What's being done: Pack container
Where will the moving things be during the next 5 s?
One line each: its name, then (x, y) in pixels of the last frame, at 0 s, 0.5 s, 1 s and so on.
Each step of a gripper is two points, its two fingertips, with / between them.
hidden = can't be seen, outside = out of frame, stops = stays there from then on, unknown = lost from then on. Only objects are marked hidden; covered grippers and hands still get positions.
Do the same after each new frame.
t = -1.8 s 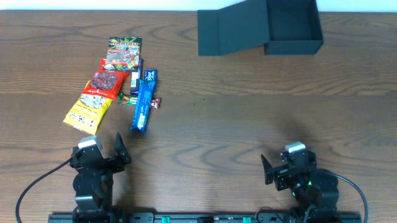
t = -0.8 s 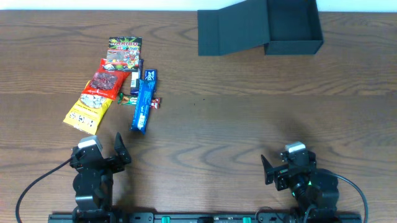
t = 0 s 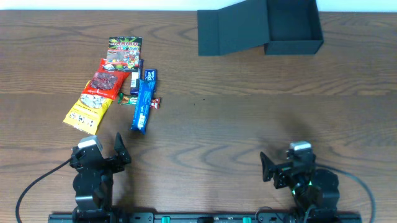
dark green box with hinged lid: (263, 27) (263, 27) (263, 27) (263, 27) (263, 32) (264, 43) (264, 55) (242, 62) (224, 68) stops
robot's right gripper: (262, 155)/(292, 148) (262, 143)/(278, 149) (265, 111)/(290, 116) (275, 28)/(306, 31) (288, 28)/(301, 29) (293, 47)/(293, 47) (272, 76)/(272, 76) (230, 76)/(230, 76) (225, 73)/(226, 72) (223, 90)/(230, 83) (227, 99)/(228, 98)

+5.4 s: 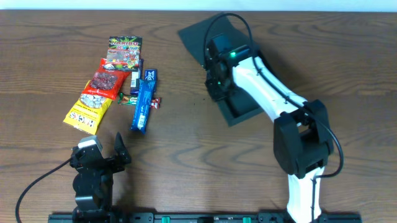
dark green box with hinged lid: (226, 69) (211, 77) (213, 78) (215, 77) (215, 77) (215, 77) (211, 77) (210, 77) stops
robot's right gripper: (217, 96)/(217, 96) (187, 102)/(187, 102) (185, 95)/(185, 95) (159, 70)/(190, 61) (285, 54)/(285, 54) (266, 96)/(266, 96) (244, 99)/(244, 99) (252, 78)/(252, 78) (243, 80)/(243, 80) (240, 79)/(240, 79) (240, 76)/(240, 76)

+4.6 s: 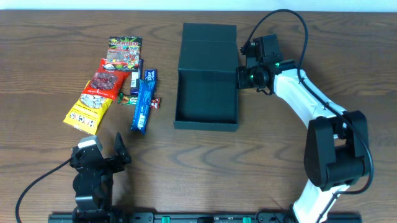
robot's left gripper: (86, 143)/(118, 136) (86, 143)/(118, 136) (86, 143)/(118, 136) (101, 141)/(129, 136) (125, 141)/(144, 138) (122, 140)/(144, 135) (107, 112)/(136, 107) (118, 101)/(147, 104) (128, 101)/(154, 107) (137, 103)/(153, 107) (140, 103)/(151, 106)
robot's right gripper: (240, 78)/(240, 78) (240, 73)/(240, 73) (238, 36)/(271, 30) (246, 43)/(281, 36) (246, 49)/(281, 42) (244, 26)/(280, 16) outside (267, 11)/outside (264, 12)/outside stops

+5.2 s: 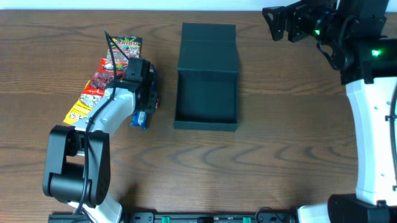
long blue snack pack: (142, 102) (149, 86) (182, 79) (212, 87) (225, 93) (228, 98) stops
robot's left gripper: (139, 99)/(151, 101) (139, 80)/(151, 82) (183, 71)/(195, 74) (220, 82)/(232, 84) (223, 93)/(235, 94) (227, 97)/(240, 98) (224, 96)/(244, 98) (183, 65)/(205, 63) (121, 30)/(145, 29) (121, 39)/(143, 47) (122, 44)/(143, 53)
robot's right gripper: (263, 10)/outside (270, 7)/outside (294, 10)/(331, 6) (309, 17)/(346, 16) (309, 24)/(345, 25) stops

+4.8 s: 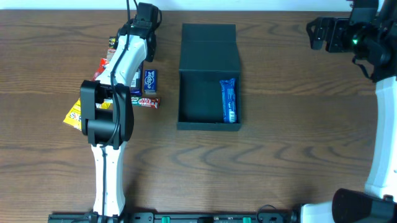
colourful Haribo candy bag: (123, 54) (123, 54) (122, 54) (121, 54) (116, 54) hidden hidden hidden (204, 59) (204, 70) (204, 77)
robot's left gripper: (121, 41)/(142, 50) (119, 44)/(141, 52) (118, 46)/(140, 53) (119, 50)/(137, 55) (127, 54)/(128, 54) (125, 36)/(126, 36) (147, 18)/(147, 18) (194, 64)/(195, 64) (202, 70)/(202, 70) (194, 83)/(194, 83) (200, 89)/(200, 89)
robot's right gripper: (308, 26)/(344, 25) (307, 27)/(343, 27) (306, 29)/(341, 29) (306, 29)/(341, 29) (306, 29)/(341, 29) (306, 29)/(341, 29) (315, 28)/(351, 29) (337, 30)/(374, 35) (337, 30)/(374, 35) (336, 34)/(371, 39) (336, 34)/(371, 39)

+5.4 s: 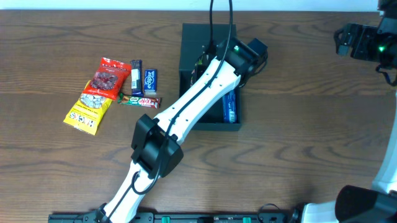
colourful Haribo candy bag: (207, 72) (213, 104) (212, 104) (211, 104) (211, 104) (210, 104) (206, 104) (199, 101) stops
robot's left gripper: (199, 84)/(200, 84) (185, 92)/(186, 92) (217, 91)/(218, 91) (230, 95)/(231, 95) (237, 93)/(238, 93) (234, 95)/(234, 96) (225, 98)/(225, 98) (212, 97)/(212, 97) (208, 79)/(209, 79) (207, 82)/(208, 82) (210, 85)/(211, 85)

